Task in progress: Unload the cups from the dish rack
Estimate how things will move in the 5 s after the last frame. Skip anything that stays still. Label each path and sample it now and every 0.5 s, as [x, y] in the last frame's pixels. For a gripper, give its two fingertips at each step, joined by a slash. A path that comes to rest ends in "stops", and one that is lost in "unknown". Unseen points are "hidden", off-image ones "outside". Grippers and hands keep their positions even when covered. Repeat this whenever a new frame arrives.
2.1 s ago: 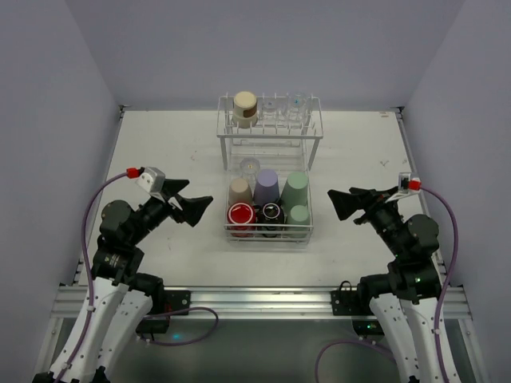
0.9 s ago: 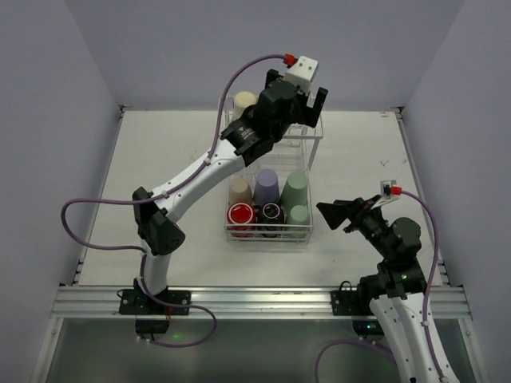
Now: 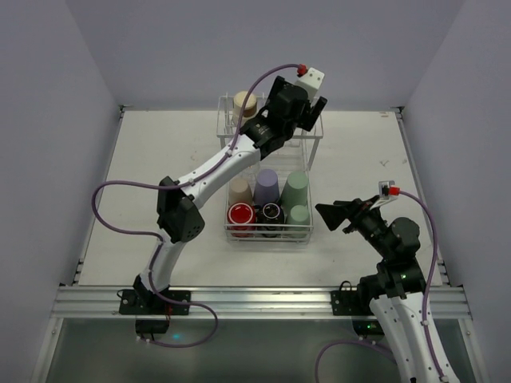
large clear glass: hidden hidden hidden hidden hidden [315, 146] [318, 155] [346, 133] [352, 153] [350, 163] [347, 163]
robot's left gripper: [282, 97]/[309, 110] [288, 97]/[309, 108] [293, 92]/[314, 103] [285, 75]/[310, 84] [292, 120]/[306, 127] [302, 133]/[313, 141] [298, 143]/[313, 152] [221, 143]/[249, 157] [197, 195]/[224, 208] stops
robot's right gripper: [317, 205]/[333, 202] [317, 205]/[332, 202] [317, 197]/[331, 194] [318, 182]/[326, 181] [321, 174]/[324, 167] [314, 167]/[315, 162] [310, 164]/[310, 164] [337, 137]/[338, 137] [348, 151]/[349, 152] [340, 159]/[342, 159] [332, 158]/[340, 159]

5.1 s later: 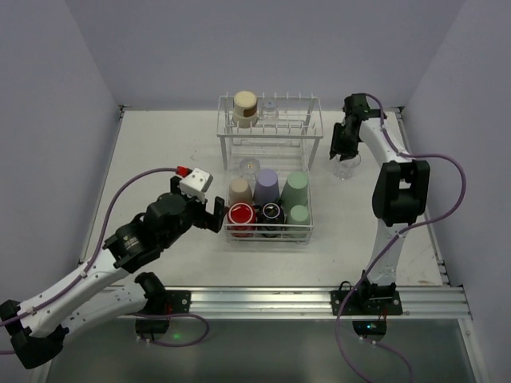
robot's left gripper: [200, 194]/[228, 207] [231, 140]/[259, 150] [284, 86]/[308, 92] [264, 91]/[285, 95] [265, 93]/[286, 99] [261, 93]/[286, 100] [262, 94]/[288, 102] [270, 89]/[296, 98] [268, 90]/[289, 96] [262, 94]/[287, 102] [264, 100]/[286, 107]
robot's right gripper: [332, 157]/[340, 159] [332, 151]/[341, 154] [323, 184]/[327, 184] [321, 185]/[325, 186] [320, 186]/[324, 186] [320, 186]/[324, 186] [319, 187]/[323, 187] stops

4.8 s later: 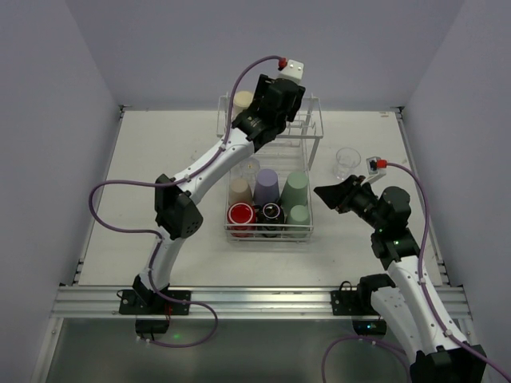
small clear glass: hidden hidden hidden [291, 139] [318, 162] [322, 161] [349, 153] [375, 156] [378, 160] [377, 161] hidden
robot's left gripper: [263, 95]/[286, 102] [270, 102]/[285, 106] [282, 94]/[299, 99] [285, 123]/[298, 129] [314, 153]/[323, 158] [293, 150]/[316, 161] [209, 178]/[238, 190] [200, 194]/[228, 207] [203, 195]/[231, 209] [202, 190]/[231, 203] [224, 140]/[258, 148]
robot's right gripper: [316, 188]/[320, 188] [315, 188]/[320, 188] [313, 180]/[322, 179] [316, 176]/[320, 172] [317, 173]/[319, 169] [317, 169]/[317, 169] [364, 148]/[365, 149] [378, 151]/[378, 151] [370, 161]/[370, 162] [367, 150]/[375, 155] [355, 145]/[371, 156]

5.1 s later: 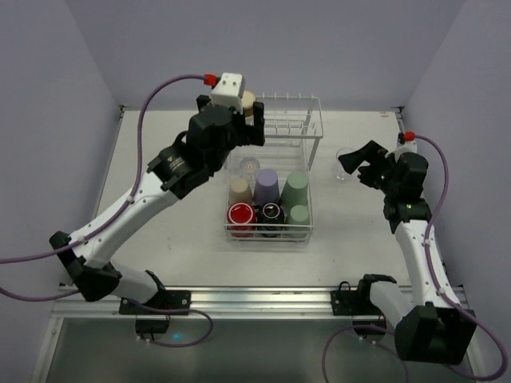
cream cup with brown band: [245, 109] [245, 109] [245, 109] [253, 123] [267, 146] [284, 158] [292, 159] [344, 192] [344, 189] [341, 191] [341, 191]
robot's left gripper: [228, 115]/[262, 120] [233, 93]/[263, 97] [232, 98]/[262, 102] [238, 97]/[260, 101] [236, 109]/[254, 113] [272, 149]/[280, 154] [262, 154]/[279, 161] [205, 182]/[233, 192] [198, 198]/[225, 209] [211, 199]/[236, 213] [247, 203]/[270, 222]
robot's right gripper: [341, 156]/[359, 166] [326, 165]/[344, 168] [323, 167]/[340, 169] [319, 169]/[335, 170] [302, 169]/[309, 164] [282, 173]/[287, 168] [289, 167]/[289, 166] [335, 195]/[336, 195] [335, 190]/[336, 190] [328, 190]/[335, 191] [323, 176]/[341, 178]

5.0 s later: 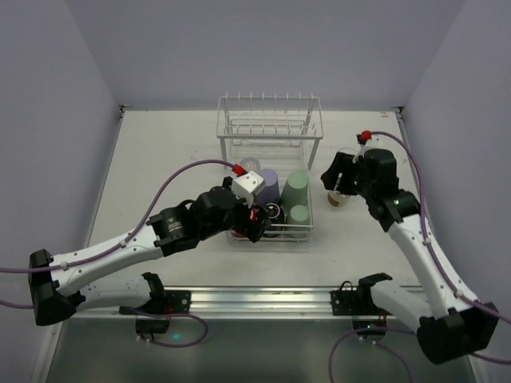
black mug: [271, 219] [271, 219] [271, 218] [270, 215] [269, 210] [264, 199] [269, 204] [268, 209] stops
robot's left gripper: [247, 203]/[270, 222] [261, 203]/[284, 221] [263, 201]/[285, 217] [266, 202]/[285, 214] [263, 196]/[282, 210] [255, 186]/[275, 198] [263, 194]/[281, 206] [261, 191]/[282, 205] [256, 188]/[280, 204] [257, 196]/[280, 212] [259, 198]/[277, 210]
robot's right gripper: [323, 176]/[341, 179] [319, 199]/[334, 199] [317, 202]/[332, 201] [316, 202]/[333, 202] [311, 200]/[326, 199] [299, 202]/[312, 200] stops

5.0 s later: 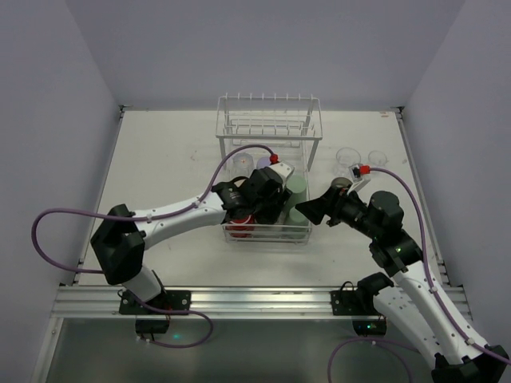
black mug: [267, 210] [264, 199] [270, 197] [282, 201] [304, 195] [358, 192] [377, 193] [374, 193] [373, 194] hidden hidden
robot's left gripper: [259, 198]/[277, 210] [251, 187]/[271, 200] [253, 187]/[271, 198] [267, 188]/[279, 197] [224, 173]/[247, 186] [201, 195]/[229, 208] [201, 199]/[228, 214] [208, 202]/[234, 218] [217, 199]/[243, 215] [229, 204]/[255, 219] [230, 204]/[256, 218]
robot's right gripper: [297, 205]/[311, 203] [295, 204]/[307, 201] [287, 206]/[292, 201] [283, 207]/[282, 206] [290, 200]/[291, 200] [363, 186]/[365, 187] [369, 185]/[370, 186] [361, 181]/[366, 184] [358, 161]/[376, 172] [337, 179]/[354, 184] [331, 183]/[347, 187]

